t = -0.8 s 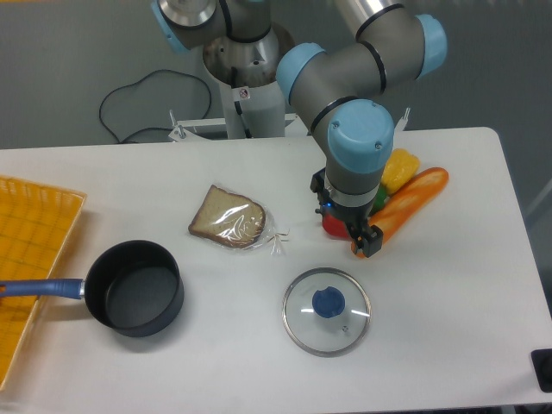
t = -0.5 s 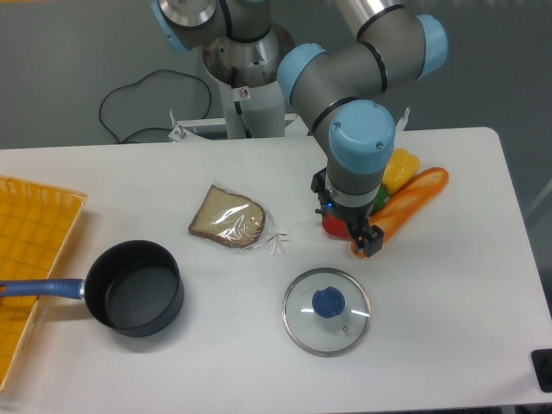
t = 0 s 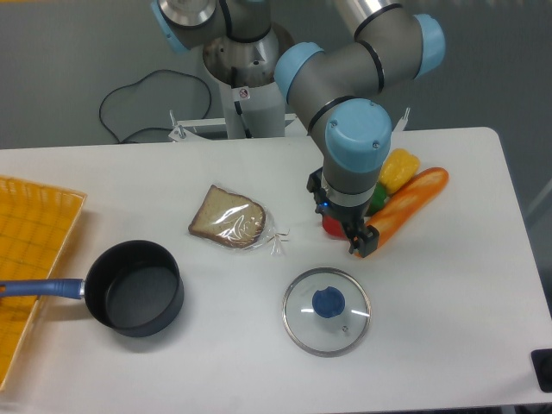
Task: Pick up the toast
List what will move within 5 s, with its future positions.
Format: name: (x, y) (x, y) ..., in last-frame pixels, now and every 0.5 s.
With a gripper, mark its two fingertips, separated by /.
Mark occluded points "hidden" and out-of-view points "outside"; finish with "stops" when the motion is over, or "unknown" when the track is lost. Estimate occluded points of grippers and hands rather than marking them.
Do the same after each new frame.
gripper: (355, 248)/(325, 209) (338, 247)/(309, 208) (315, 235)/(289, 198) (310, 224)/(276, 195) (305, 228)/(265, 211) (309, 228)/(266, 221) (312, 235)/(269, 234) (313, 234)/(270, 233) (311, 236)/(269, 237) (306, 239)/(268, 239) (304, 241)/(269, 241)

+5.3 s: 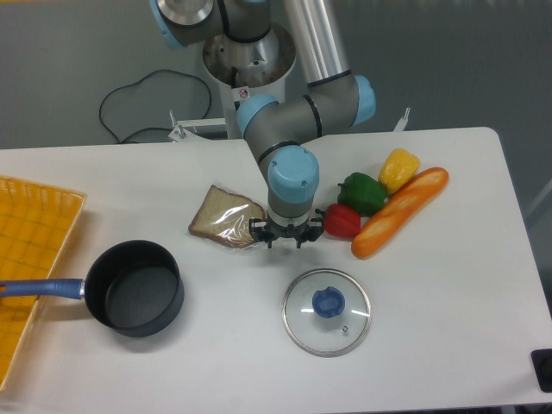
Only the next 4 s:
toast slice in plastic wrap: (229, 219) (229, 219) (230, 219) (232, 220) (229, 221) (218, 237) (214, 246) (220, 239) (225, 232)
gripper: (301, 242)/(272, 242) (295, 243)/(277, 243) (289, 243)/(280, 243) (285, 244)/(285, 244) (279, 249)/(279, 249) (257, 245)/(257, 245) (235, 240)/(235, 240) (236, 232)/(236, 232) (245, 214)/(245, 214)

